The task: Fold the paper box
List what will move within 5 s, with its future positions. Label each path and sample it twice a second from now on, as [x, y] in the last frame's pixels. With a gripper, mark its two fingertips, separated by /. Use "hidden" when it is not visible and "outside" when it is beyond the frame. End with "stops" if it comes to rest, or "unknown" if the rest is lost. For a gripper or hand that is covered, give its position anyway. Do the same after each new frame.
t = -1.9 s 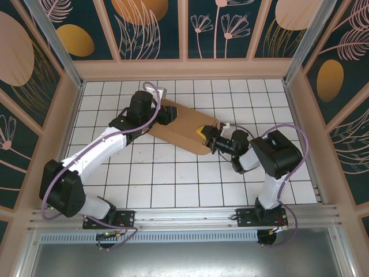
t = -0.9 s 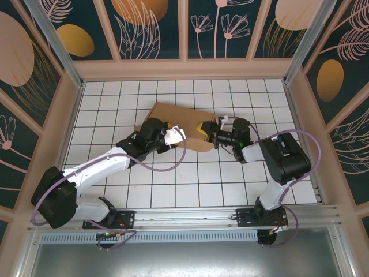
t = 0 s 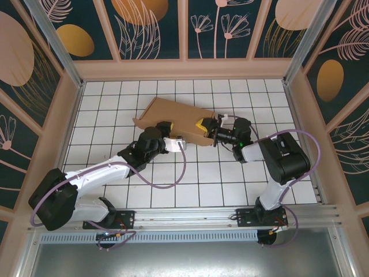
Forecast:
brown cardboard box: [176, 122] [176, 122] [175, 114] [176, 126] [177, 139] [178, 149] stops
robot's left gripper: [172, 125]/[173, 137] [172, 122]/[173, 135] [171, 115]/[171, 120] [165, 115]/[165, 121] [173, 126]/[174, 135] [171, 146]/[171, 155] [176, 143]/[176, 158] [176, 132]/[178, 154] [174, 116]/[182, 139] [161, 106]/[171, 110] [172, 120]/[172, 120]
robot's right gripper: [196, 124]/[196, 132] [196, 124]/[196, 132] [197, 118]/[195, 126] [211, 111]/[209, 124] [226, 99]/[233, 106] [181, 129]/[186, 130] [178, 144]/[182, 144] [178, 142]/[183, 143] [183, 134]/[188, 134] [201, 117]/[201, 117] [203, 113]/[203, 113]

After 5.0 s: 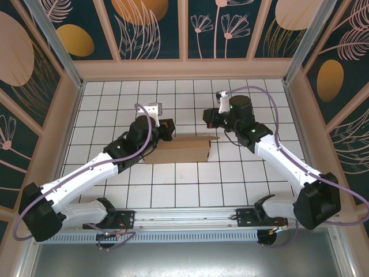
robot's left gripper: [172, 120]/[172, 120] [169, 132]/[169, 132] stops
robot's right gripper: [203, 113]/[203, 113] [191, 125]/[191, 125] [180, 135]/[190, 129] [178, 145]/[182, 126] [174, 151]/[175, 135] [173, 151]/[174, 141] [173, 151]/[174, 138] [188, 121]/[192, 117] [207, 135]/[211, 136] [207, 139]/[211, 141] [202, 140]/[208, 144]

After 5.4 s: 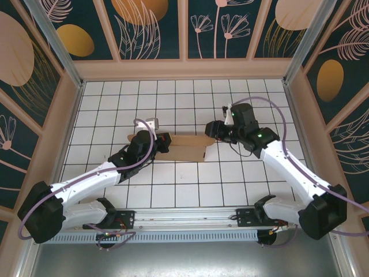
brown cardboard box: [172, 148] [172, 148] [171, 148] [171, 147] [170, 147] [169, 147] [169, 146] [168, 145] [170, 144] [176, 142] [180, 142]
robot's left gripper: [169, 134]/[169, 134] [169, 135]/[169, 135] [153, 130]/[153, 130] [130, 135]/[130, 135] [130, 138]/[130, 137] [130, 136]/[131, 136] [129, 136]/[129, 136] [127, 136]/[127, 136] [122, 129]/[123, 129] [120, 124]/[121, 124] [125, 125]/[129, 123]
robot's right gripper: [205, 130]/[212, 132] [187, 139]/[188, 139] [187, 140]/[187, 140] [186, 140]/[187, 140] [186, 140]/[186, 140] [185, 140]/[186, 140] [185, 139]/[186, 139] [185, 139]/[185, 139] [186, 137]/[186, 137] [194, 134]/[194, 134] [196, 136]/[198, 136]

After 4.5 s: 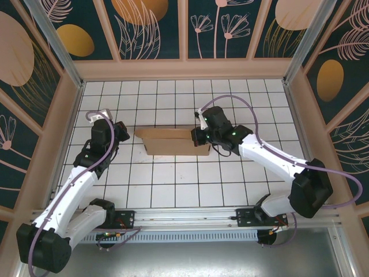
robot's left gripper: [120, 124]/[121, 124] [125, 125]/[129, 124] [117, 111]/[133, 112] [115, 108]/[134, 114] [130, 121]/[140, 134] [137, 129]/[143, 140] [142, 131]/[144, 135] [144, 131]/[144, 131] stops
robot's right gripper: [193, 134]/[193, 134] [196, 136]/[197, 135] [203, 126]/[210, 121] [212, 141]/[218, 132] [215, 143]/[221, 134] [215, 143]/[220, 135] [216, 139]/[220, 134] [221, 122]/[226, 114] [220, 133]/[223, 121] [221, 139]/[222, 131] [221, 133]/[221, 132]

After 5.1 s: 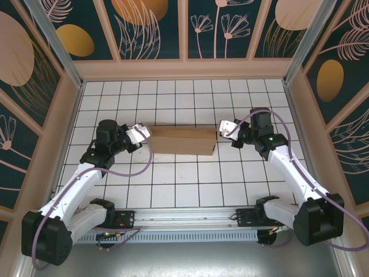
brown cardboard box: [182, 141] [179, 134] [179, 135] [179, 136] [179, 137] [179, 137] [179, 137] [178, 138] stops
robot's right gripper: [221, 132]/[221, 132] [217, 128]/[217, 128] [215, 125]/[215, 125] [213, 120]/[213, 120] [213, 123]/[213, 123] [213, 123]/[214, 123] [214, 124]/[214, 124] [213, 126]/[213, 126] stops

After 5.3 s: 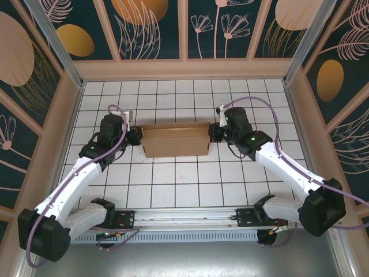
robot's left gripper: [141, 130]/[141, 130] [140, 131]/[140, 131] [140, 135]/[140, 135] [140, 134]/[141, 134] [141, 134]/[141, 134] [139, 138]/[145, 138] [141, 141]/[147, 141] [141, 148]/[154, 148] [133, 133]/[146, 132] [138, 144]/[146, 139] [139, 147]/[143, 144]
robot's right gripper: [209, 128]/[210, 128] [209, 128]/[209, 128] [209, 135]/[210, 135] [202, 137]/[210, 132] [204, 120]/[211, 119] [206, 129]/[209, 129] [207, 127]/[211, 127] [207, 128]/[210, 128] [207, 127]/[211, 128] [207, 128]/[211, 128] [207, 131]/[211, 132]

